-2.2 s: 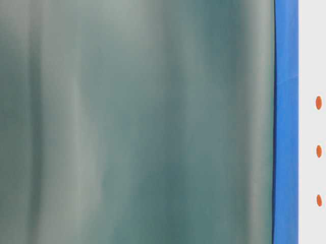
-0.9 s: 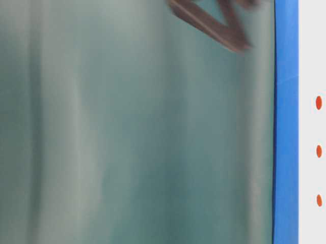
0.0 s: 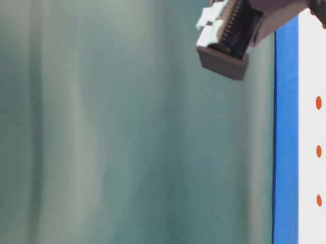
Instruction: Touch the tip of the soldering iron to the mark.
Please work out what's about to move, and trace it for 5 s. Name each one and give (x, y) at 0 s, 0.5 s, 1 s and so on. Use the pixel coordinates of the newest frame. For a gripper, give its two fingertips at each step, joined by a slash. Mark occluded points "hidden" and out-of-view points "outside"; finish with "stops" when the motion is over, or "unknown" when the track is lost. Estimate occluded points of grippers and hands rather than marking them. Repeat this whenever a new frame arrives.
red soldering iron: hidden hidden hidden hidden (274, 114) (262, 112) (235, 116) (225, 114) (228, 106) (235, 96) (237, 95)
black robot gripper: outside outside outside outside (299, 86)/(292, 92) (282, 92)/(276, 97) (248, 105)/(243, 108) (235, 105)/(231, 108) (238, 96)/(234, 99) (245, 85)/(241, 89) (246, 82)/(242, 86)

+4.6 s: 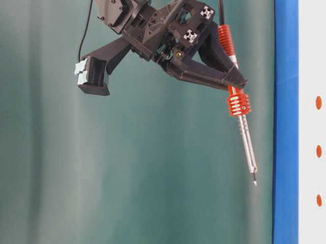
red soldering iron: (237, 95) (237, 95) (237, 95) (248, 98) (278, 107) (294, 112) (296, 113) (296, 113) (295, 113) (266, 116) (227, 115)
black robot gripper: (246, 82)/(242, 86) (246, 82)/(242, 86) (246, 82)/(242, 86) (256, 85)/(252, 90) (286, 94)/(281, 98) (303, 99)/(298, 103) (306, 100)/(301, 104) (306, 100)/(301, 104) (305, 100)/(300, 104) (275, 103)/(270, 107) (237, 101)/(233, 106)

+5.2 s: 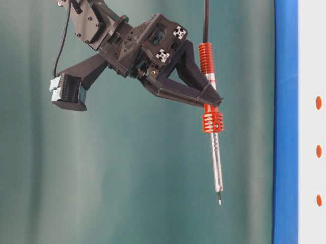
red soldering iron: (211, 113) (214, 103) (216, 56) (217, 55) (217, 55) (226, 55) (264, 63) (288, 64) (297, 65) stops
black robot gripper: (222, 100)/(218, 104) (224, 90)/(219, 95) (226, 41)/(221, 47) (227, 40)/(222, 46) (227, 40)/(222, 46) (235, 40)/(230, 46) (272, 49)/(267, 54) (298, 50)/(292, 55) (308, 50)/(302, 56) stops

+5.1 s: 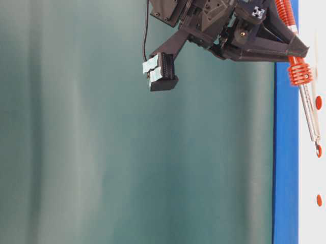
red soldering iron: (297, 65) (294, 63) (260, 65) (210, 67) (212, 41) (212, 19) (212, 19) (236, 17) (275, 16) (294, 16) (296, 15)
black robot gripper: (308, 50)/(302, 56) (304, 48)/(298, 54) (269, 50)/(264, 56) (220, 53)/(215, 58) (221, 25)/(216, 31) (221, 1)/(216, 8) (222, 1)/(216, 8) (245, 0)/(240, 6) (284, 0)/(279, 5) (303, 0)/(297, 5) (306, 0)/(299, 5)

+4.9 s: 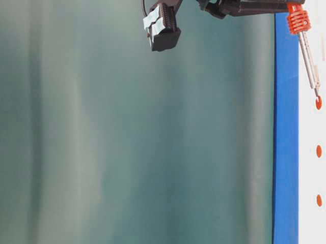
red soldering iron: (296, 15) (296, 15) (297, 15) (279, 18) (242, 20) (222, 14) (221, 11) (253, 16) (282, 42) (309, 98) (325, 132)
black robot gripper: (306, 0)/(299, 5) (306, 0)/(299, 5) (306, 0)/(300, 5) (288, 2)/(282, 7) (260, 5)/(254, 12) outside outside outside outside outside outside

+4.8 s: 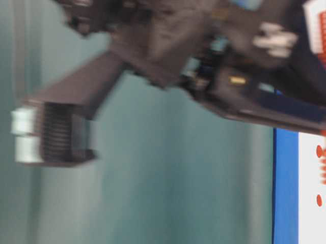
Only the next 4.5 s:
black robot gripper: outside outside outside outside outside (318, 113)/(303, 119) (290, 121)/(269, 120) (237, 74)/(226, 79) (192, 22)/(180, 33) outside

